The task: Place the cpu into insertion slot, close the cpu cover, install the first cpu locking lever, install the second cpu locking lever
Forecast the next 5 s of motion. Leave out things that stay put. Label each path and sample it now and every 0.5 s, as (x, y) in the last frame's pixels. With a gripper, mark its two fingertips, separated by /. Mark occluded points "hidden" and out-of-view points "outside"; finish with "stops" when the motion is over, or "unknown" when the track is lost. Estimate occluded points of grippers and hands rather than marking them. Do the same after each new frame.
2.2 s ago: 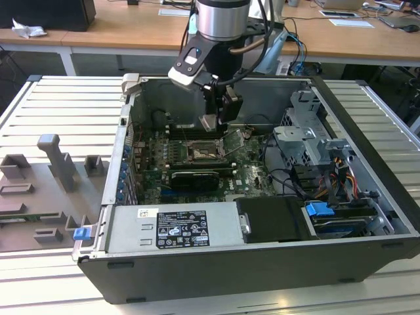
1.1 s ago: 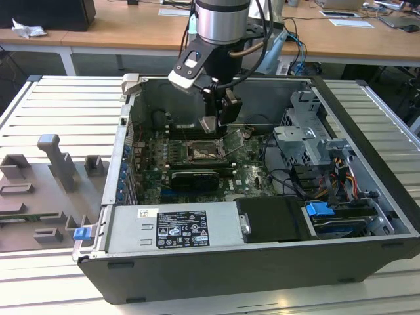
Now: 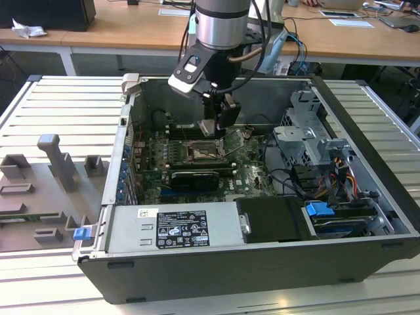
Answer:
square silver CPU: (209, 127) (209, 129) (208, 131) (207, 133) (206, 136) (206, 137) stops
gripper: (221, 147)/(212, 132) (220, 149)/(211, 134) (220, 150)/(210, 135) (218, 154)/(210, 139) (217, 157)/(210, 141) (217, 158)/(210, 142) (217, 160)/(210, 144) stops

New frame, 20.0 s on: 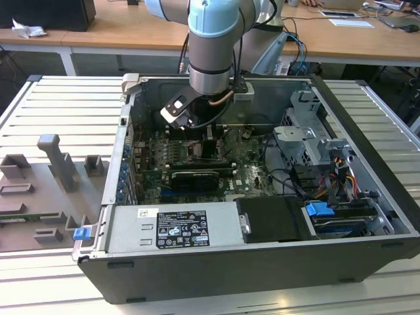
gripper: (209, 170)/(206, 153) (208, 165)/(207, 153) (208, 161)/(207, 157) (208, 158)/(207, 158) (208, 157)/(208, 157) (208, 156)/(208, 155) (208, 155)/(208, 155) (208, 154)/(208, 154) (208, 151)/(208, 151) stops

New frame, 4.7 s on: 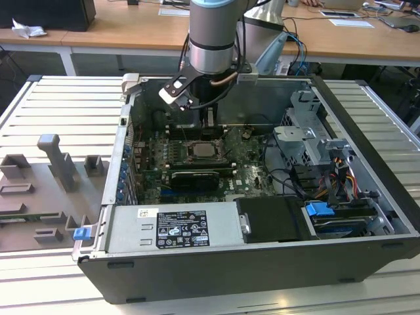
gripper: (208, 150)/(208, 150) (208, 149)/(208, 149) (208, 148)/(208, 148) (208, 147)/(208, 147) (208, 147)/(208, 146) (208, 145)/(208, 145) (208, 142)/(208, 142) (209, 140)/(209, 140) (209, 139)/(209, 139) stops

